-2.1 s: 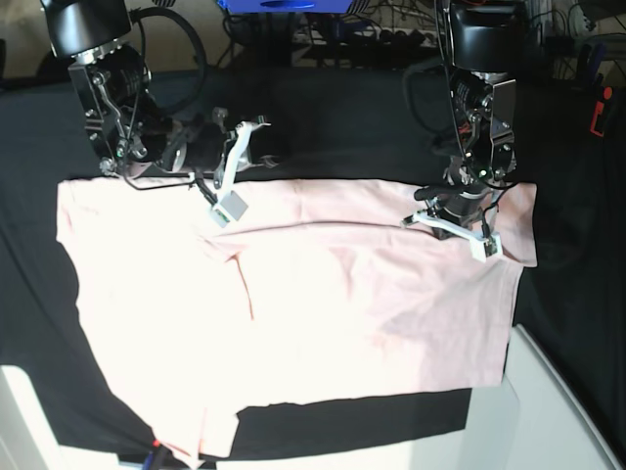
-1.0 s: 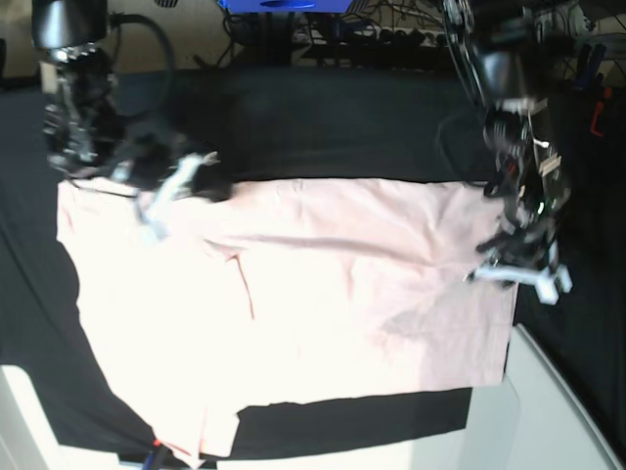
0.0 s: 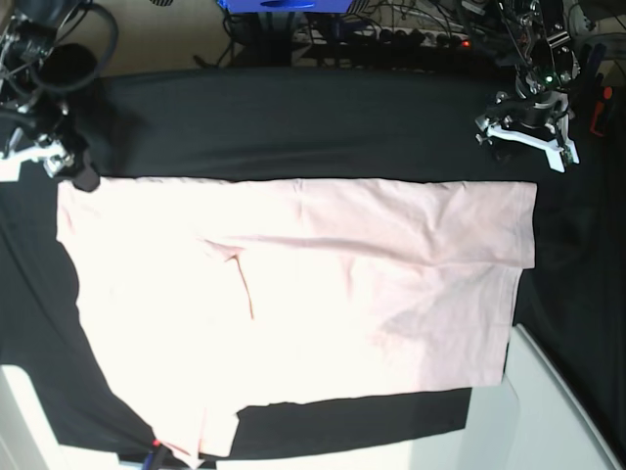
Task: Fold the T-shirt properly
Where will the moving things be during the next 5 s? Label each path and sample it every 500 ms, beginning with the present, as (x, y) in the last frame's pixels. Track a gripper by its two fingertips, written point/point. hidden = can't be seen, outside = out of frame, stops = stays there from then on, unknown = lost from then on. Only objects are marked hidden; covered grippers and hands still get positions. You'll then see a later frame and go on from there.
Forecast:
light pink T-shirt: (284, 297) (284, 297) (284, 297) (284, 297) (284, 297) (284, 297) (284, 297) (284, 294) (285, 282) (284, 266) (287, 252)
robot's left gripper: (528, 135)/(494, 152) (546, 117)/(512, 147) (531, 143)/(497, 171) (528, 174)/(500, 208) (520, 189)/(493, 223) (512, 197)/(486, 232) (504, 211)/(483, 240) (489, 209)/(488, 210) (499, 187)/(498, 188) (511, 163)/(510, 164) (525, 149)/(524, 150)
robot's right gripper: (93, 184)/(79, 161) (90, 212)/(78, 187) (90, 219)/(78, 194) (95, 215)/(82, 190) (95, 215)/(83, 190) (96, 215)/(84, 190) (92, 217)/(85, 203) (90, 204)/(89, 202) (74, 188)/(73, 186) (77, 157)/(76, 156) (72, 140)/(71, 139)

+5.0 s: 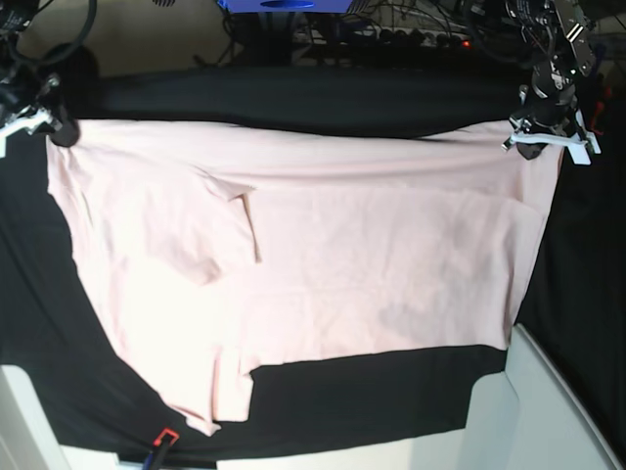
light pink T-shirt: (287, 252) (288, 240) (289, 229) (290, 220) stops
robot's left gripper: (525, 149)/(524, 150) (526, 124)/(525, 124) (528, 112)/(527, 113) (535, 108)/(525, 116) (596, 77)/(580, 98) (614, 154)/(590, 171) (572, 199)/(545, 212) (576, 195)/(549, 209) (576, 207)/(549, 221) (563, 213)/(538, 228) (548, 248)/(510, 266)
robot's right gripper: (72, 140)/(71, 139) (74, 113)/(73, 112) (74, 110)/(73, 109) (76, 111)/(71, 107) (66, 103)/(54, 86) (28, 196)/(11, 183) (79, 271)/(58, 257) (92, 274)/(71, 257) (111, 279)/(88, 263) (112, 273)/(100, 265) (107, 272)/(106, 271)

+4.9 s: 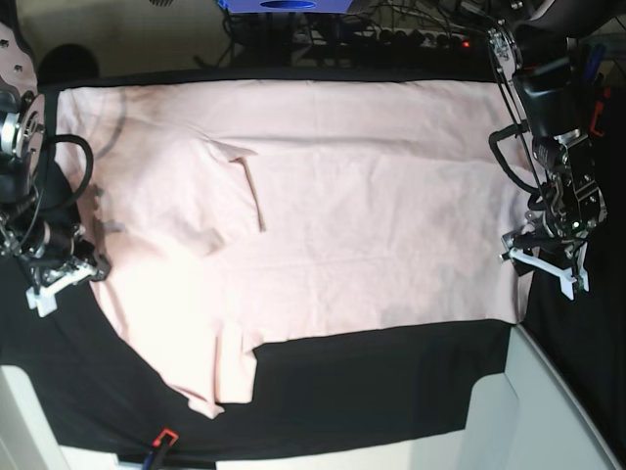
robot's left gripper: (546, 246)/(514, 260) (552, 254)/(514, 273) (543, 226)/(506, 245) (538, 232)/(501, 253) (557, 230)/(524, 257) (523, 242)/(486, 263) (510, 248)/(500, 254) (515, 250)/(513, 252) (521, 268)/(519, 269) (534, 264)/(532, 265) (521, 257)/(519, 258)
robot's right gripper: (107, 272)/(106, 271) (110, 272)/(109, 271) (112, 270)/(111, 269) (112, 269)/(110, 268) (111, 273)/(110, 273) (112, 271)/(111, 271) (112, 270)/(111, 270) (108, 279)/(107, 279) (98, 294)/(97, 293) (86, 285)/(85, 284) (83, 280)/(82, 280)

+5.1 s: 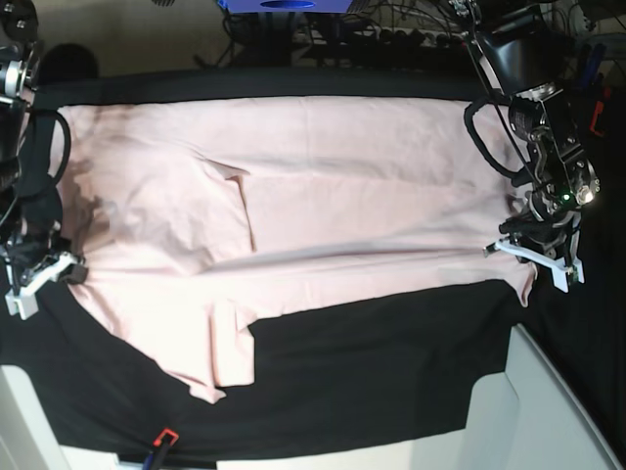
light pink T-shirt: (286, 211) (285, 208) (285, 199) (285, 190) stops
robot's left gripper: (519, 252)/(517, 253) (536, 248)/(533, 250) (531, 225)/(529, 226) (539, 195)/(537, 196) (555, 173)/(527, 182) (580, 213)/(552, 227) (587, 206)/(561, 221) (588, 207)/(562, 222) (588, 216)/(561, 231) (563, 223)/(529, 248) (539, 225)/(505, 249)
robot's right gripper: (84, 276)/(82, 276) (84, 262)/(83, 262) (67, 249)/(66, 249) (72, 213)/(71, 213) (55, 193)/(35, 181) (59, 259)/(35, 251) (101, 265)/(75, 251) (123, 263)/(97, 249) (109, 262)/(108, 261) stops

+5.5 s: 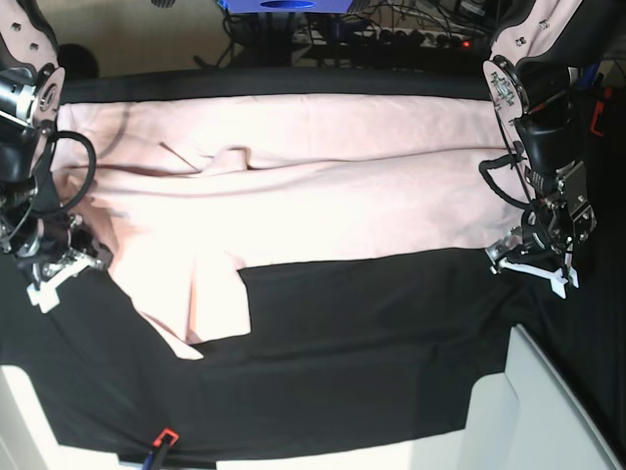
light pink T-shirt: (285, 189) (286, 190) (290, 193) (294, 201) (299, 211) (303, 220) (296, 204) (302, 215) stops
robot's left gripper: (531, 240)/(496, 264) (512, 253)/(510, 254) (527, 272)/(526, 273) (539, 298)/(537, 299) (548, 338)/(547, 339) (543, 354)/(541, 354) (549, 308)/(547, 309) (555, 330)/(553, 331) (559, 326)/(557, 327) (562, 319)/(561, 320) (563, 323)/(561, 323)
robot's right gripper: (110, 260)/(109, 260) (110, 260)/(109, 259) (103, 275)/(102, 275) (96, 299)/(95, 298) (87, 326)/(86, 325) (78, 329)/(77, 329) (86, 289)/(85, 289) (78, 325)/(77, 324) (116, 360)/(115, 360) (100, 333)/(99, 333) (90, 346)/(89, 346)

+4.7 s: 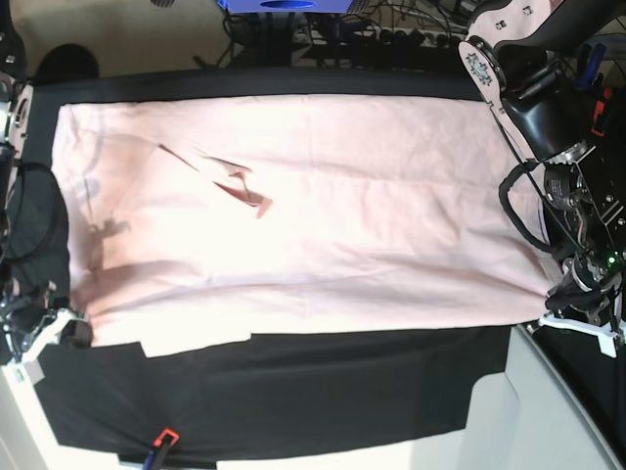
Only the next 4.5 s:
light pink T-shirt: (298, 216) (298, 218) (297, 217) (295, 209) (288, 190) (287, 184) stops
robot's left gripper: (561, 321)/(559, 321) (564, 322)/(562, 323) (562, 317)/(560, 319) (567, 294)/(566, 295) (560, 247)/(559, 248) (550, 197)/(549, 197) (546, 176)/(545, 177) (540, 183)/(538, 183) (540, 182)/(538, 183) (562, 172)/(532, 181)
robot's right gripper: (90, 338)/(89, 338) (83, 350)/(82, 350) (78, 342)/(77, 342) (82, 320)/(80, 319) (88, 273)/(86, 272) (92, 237)/(90, 237) (92, 228)/(91, 228) (97, 215)/(96, 215) (97, 214)/(96, 214) (91, 206)/(66, 200)

